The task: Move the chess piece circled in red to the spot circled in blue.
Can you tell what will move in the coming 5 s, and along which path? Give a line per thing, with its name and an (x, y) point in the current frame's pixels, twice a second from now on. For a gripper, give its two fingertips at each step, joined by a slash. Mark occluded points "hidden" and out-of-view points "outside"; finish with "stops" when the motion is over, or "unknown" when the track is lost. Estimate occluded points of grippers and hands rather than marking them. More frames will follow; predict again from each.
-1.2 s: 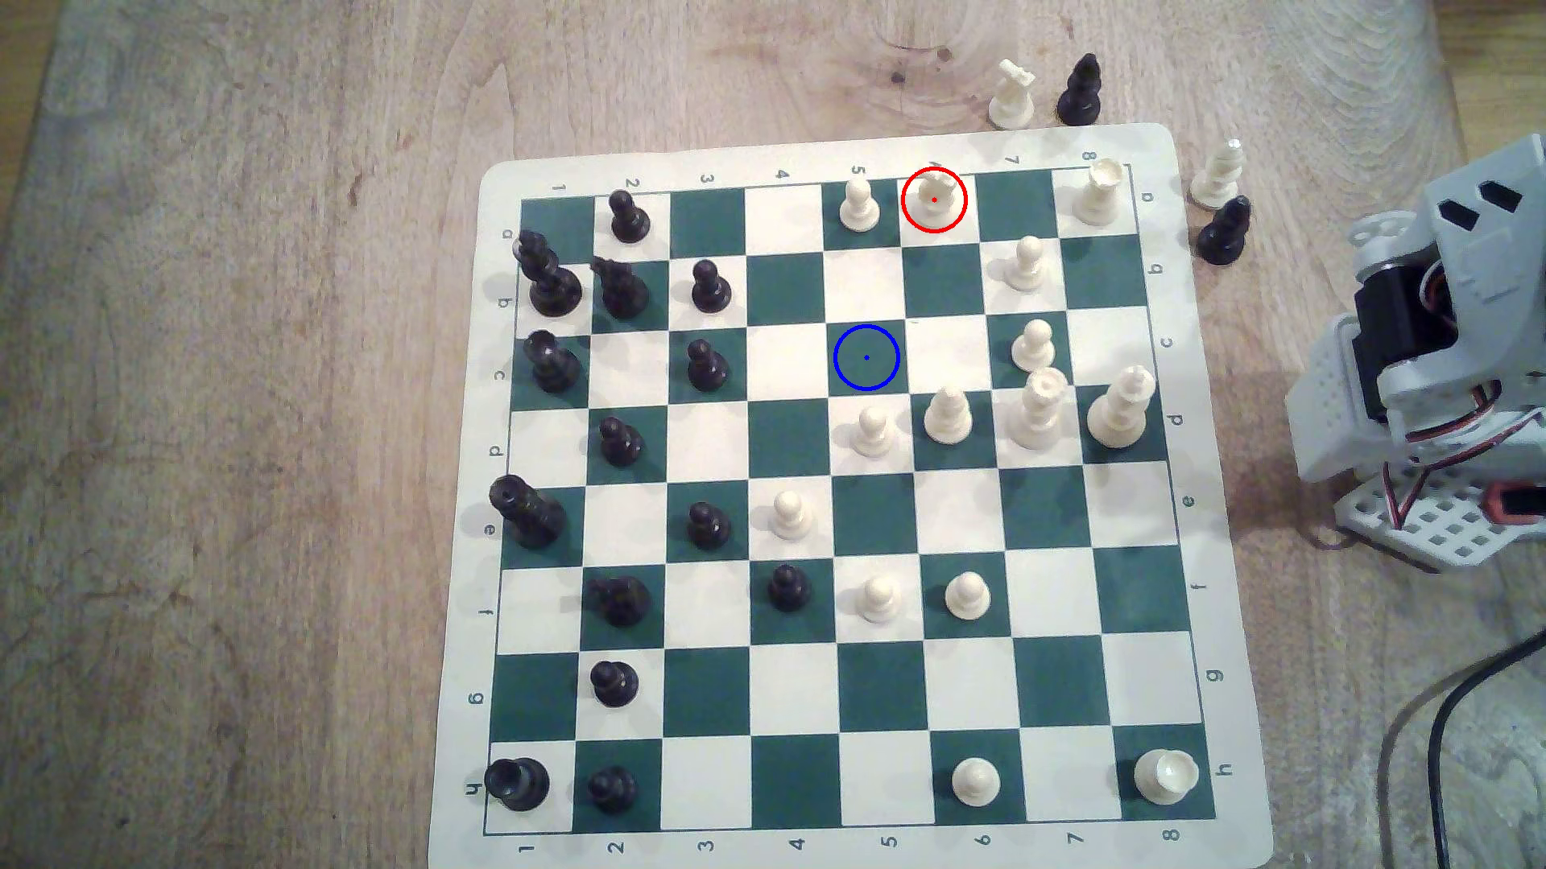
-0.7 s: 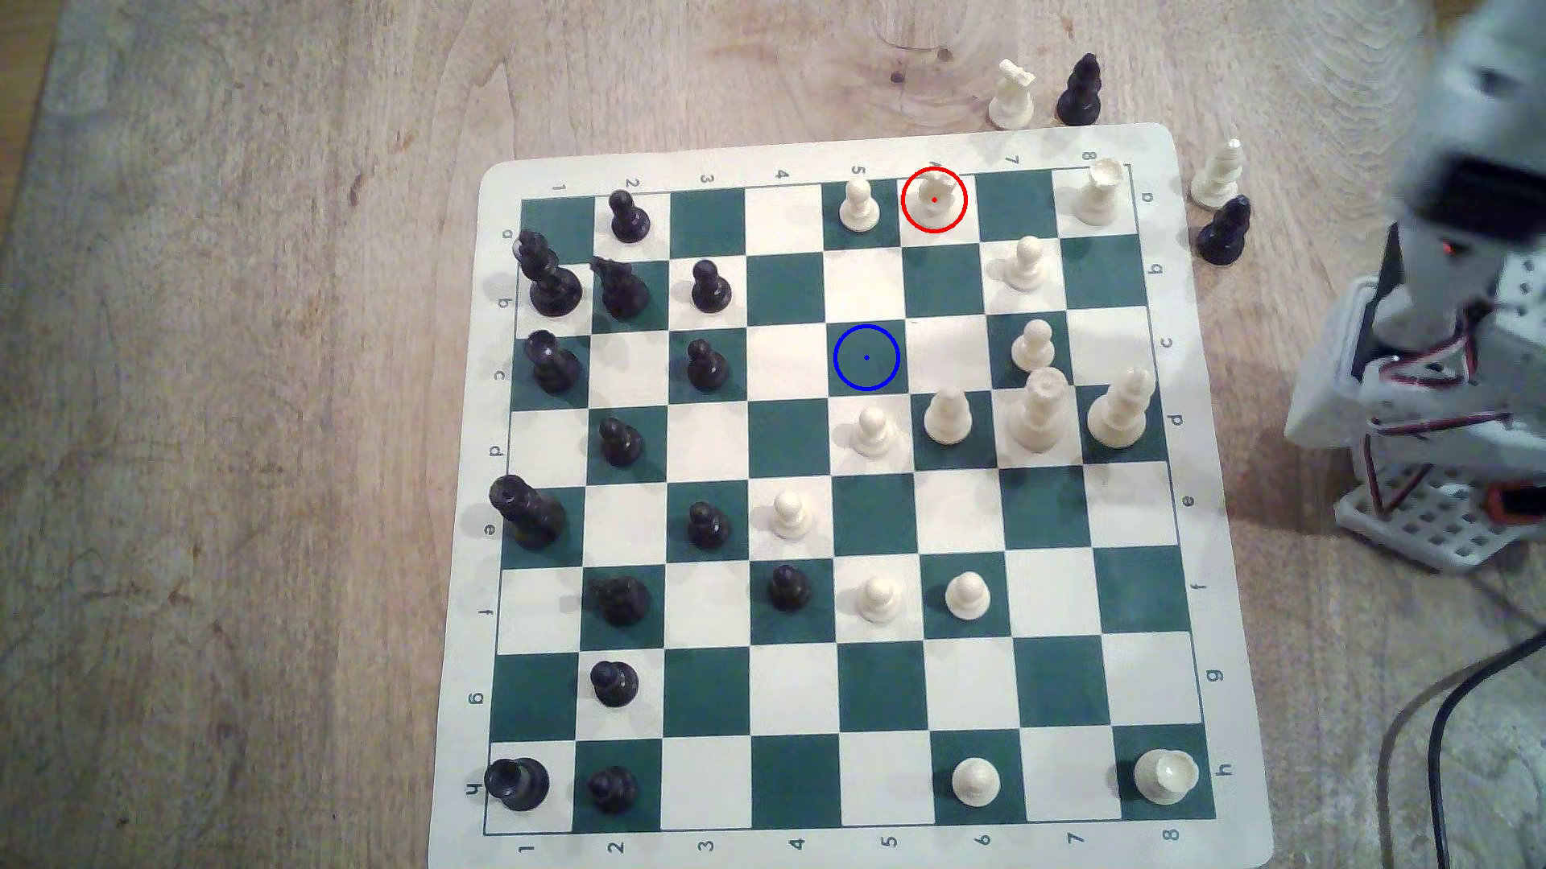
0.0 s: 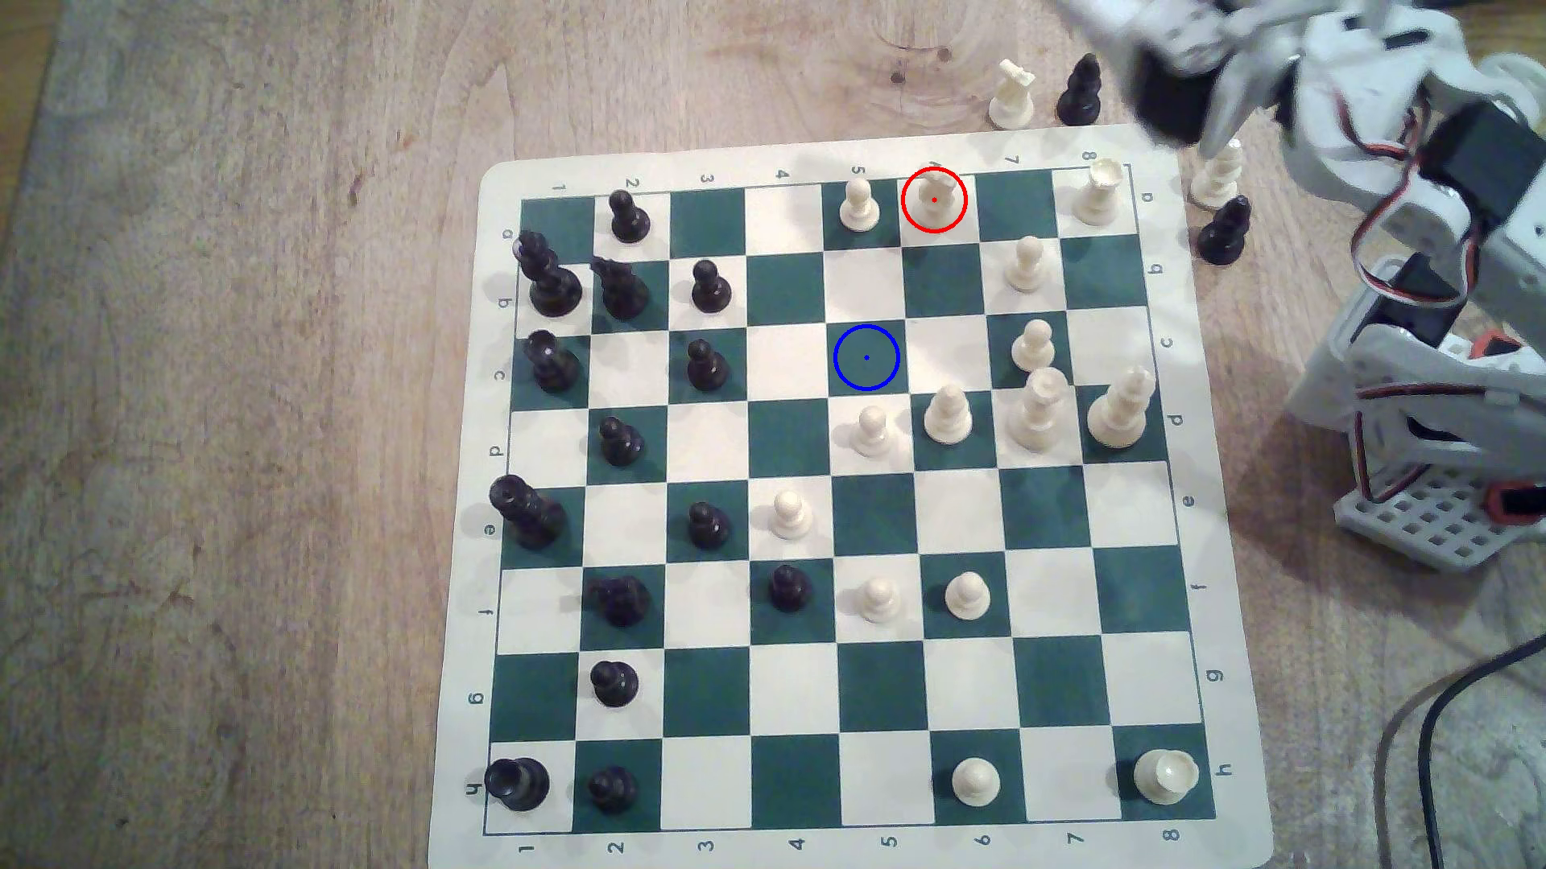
white chess knight: (935, 198) (935, 198) (935, 198) (935, 198) (935, 198) (934, 198) (929, 181) (917, 180) (900, 248) (885, 325) (879, 342)
gripper: outside (973, 105)/(969, 118) (955, 134)/(941, 182) (937, 168)/(928, 207) (927, 174)/(918, 211) (922, 180)/(919, 195) (921, 182)/(920, 188) (909, 146)/(907, 153) (889, 257)/(888, 265) (876, 326)/(875, 333) (873, 349)/(872, 356)

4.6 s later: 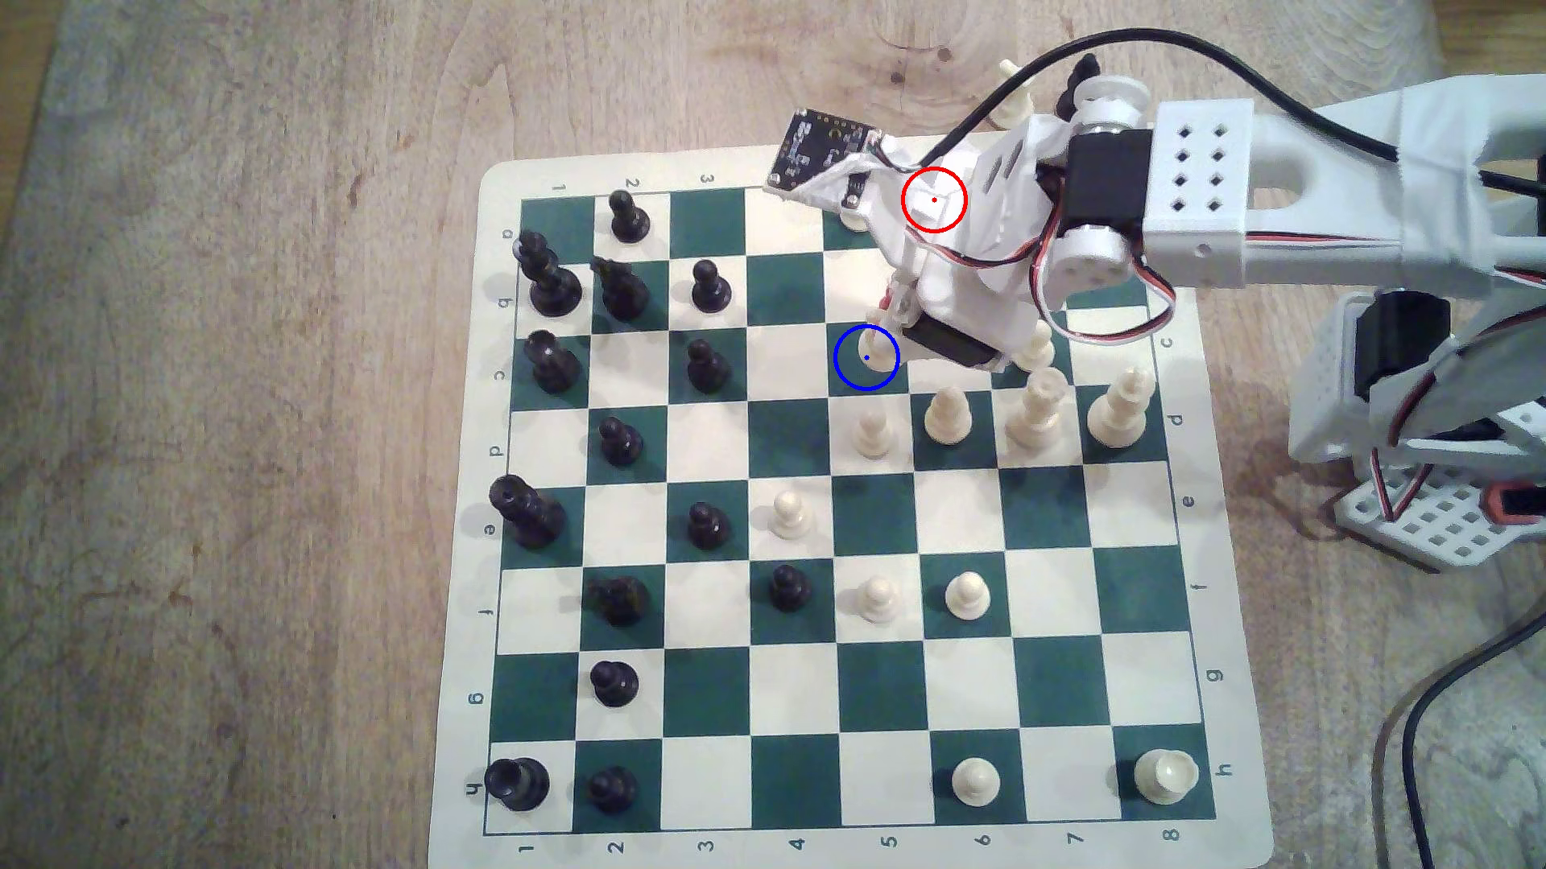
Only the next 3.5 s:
gripper: (879, 328)/(878, 335) (874, 352)/(873, 359) (865, 339)/(864, 346) (863, 339)/(862, 346) (861, 340)/(860, 347) stops

